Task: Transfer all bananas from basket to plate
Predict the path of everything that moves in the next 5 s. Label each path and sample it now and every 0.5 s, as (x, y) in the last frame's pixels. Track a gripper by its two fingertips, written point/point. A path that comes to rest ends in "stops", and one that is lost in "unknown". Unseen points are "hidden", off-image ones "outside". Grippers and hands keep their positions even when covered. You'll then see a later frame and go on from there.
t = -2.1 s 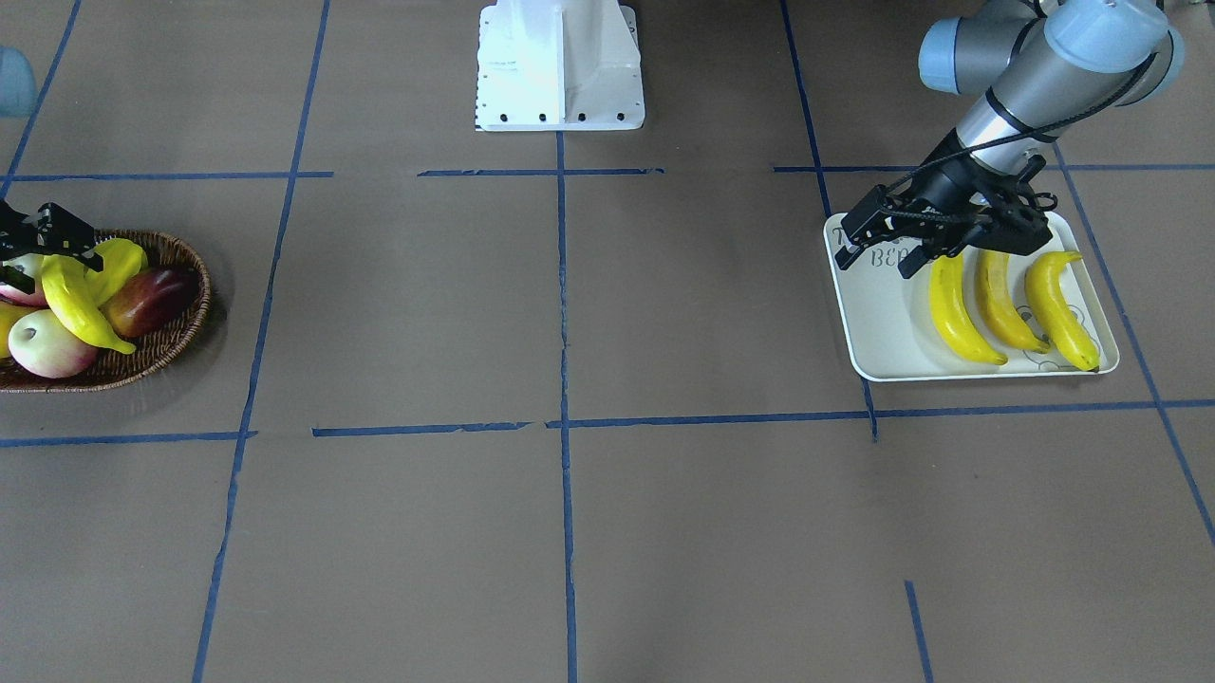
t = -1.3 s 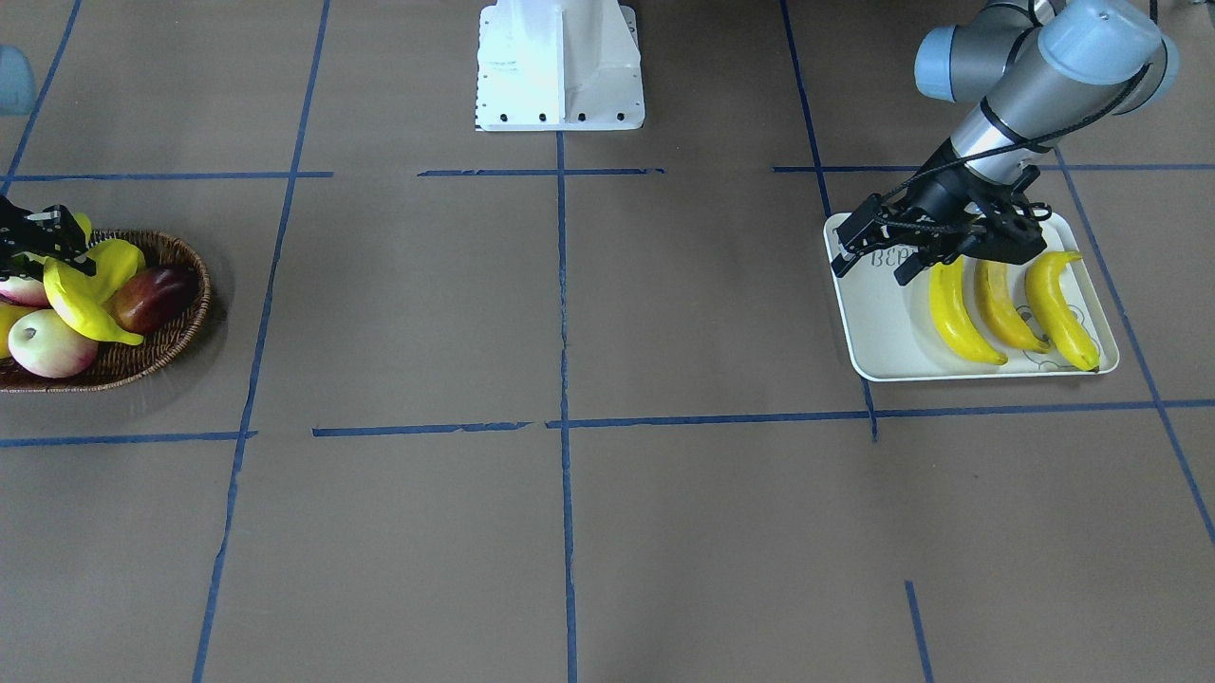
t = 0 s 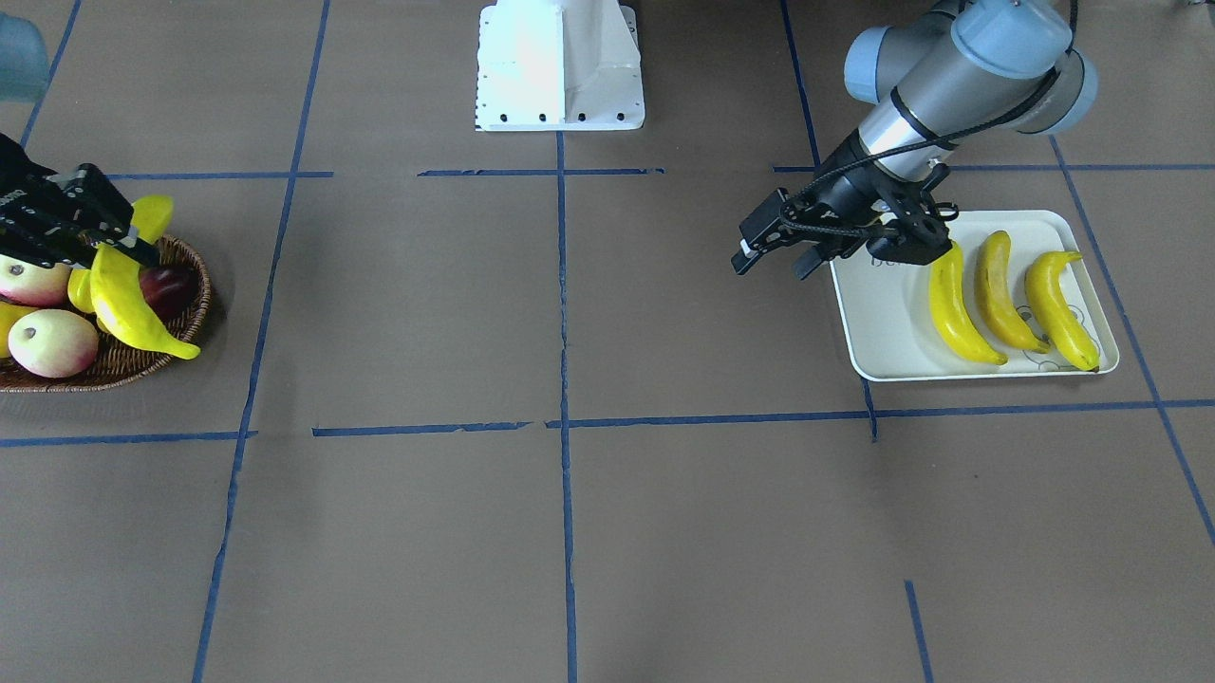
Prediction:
yellow banana: (129, 294) (254, 272) (379, 250) (504, 228) (521, 217) (526, 208) (528, 206) (530, 204) (531, 202) (537, 204) (585, 223)
robot's left gripper: (796, 275)/(741, 269) (724, 245)/(671, 236) (645, 224)/(597, 210) (609, 213)/(561, 197) (599, 228)/(550, 215) (577, 219)/(525, 206) (558, 220)/(507, 208) (545, 224)/(502, 214) (533, 228)/(511, 224) (535, 230)/(514, 226) (566, 252)/(545, 251)
robot's right gripper: (163, 260)/(133, 274) (365, 243)/(336, 255) (483, 215)/(452, 229) (529, 197)/(498, 212) (538, 180)/(507, 195) (539, 178)/(508, 194) (540, 176)/(510, 192) (541, 173)/(511, 188) (541, 164)/(510, 181) (550, 140)/(484, 178) (525, 94)/(458, 135)

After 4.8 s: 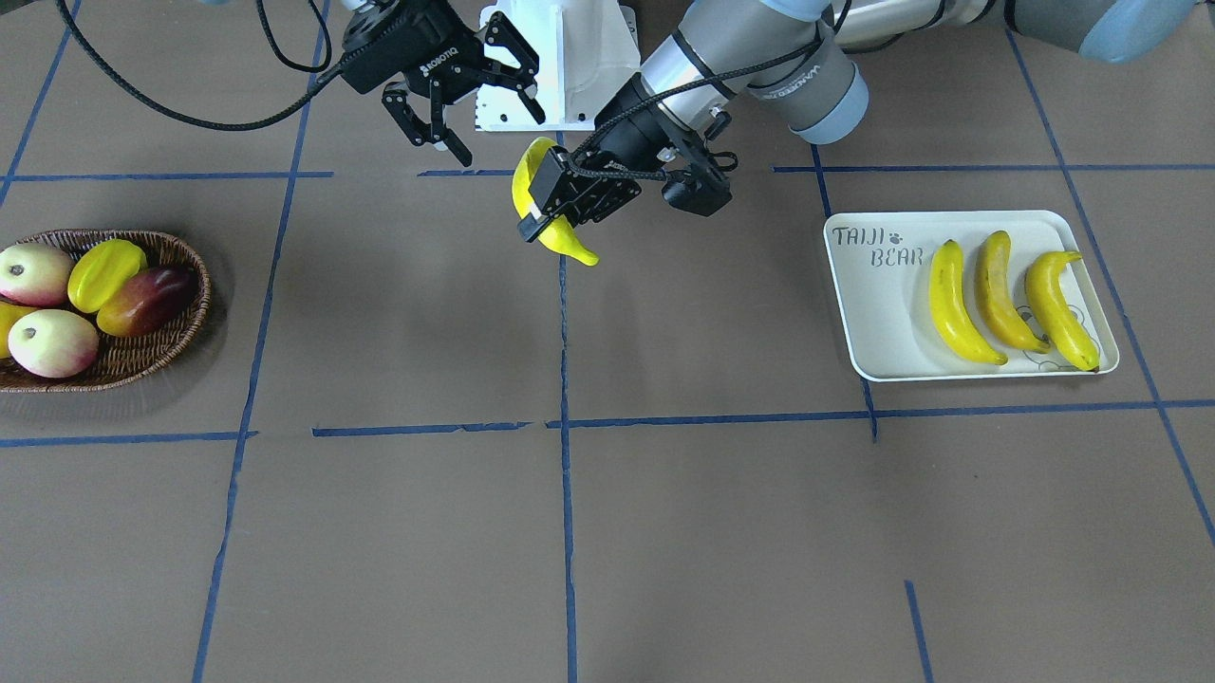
yellow banana: (543, 207) (641, 245) (751, 273) (868, 294) (900, 307) (907, 314) stops
robot's left gripper: (546, 238)/(524, 235) (621, 274)/(599, 275) (777, 320)/(756, 324) (879, 332)/(858, 338) (907, 338)/(886, 346) (940, 329)/(889, 347) (976, 317)/(917, 331) (1144, 310)/(1062, 316) outside outside outside
robot's right gripper: (539, 120)/(473, 160) (496, 65)/(428, 107) (453, 58)/(385, 97) (444, 71)/(375, 107) (441, 75)/(372, 110) (436, 77)/(366, 112) (370, 114)/(293, 138) (222, 184)/(130, 201) outside outside outside

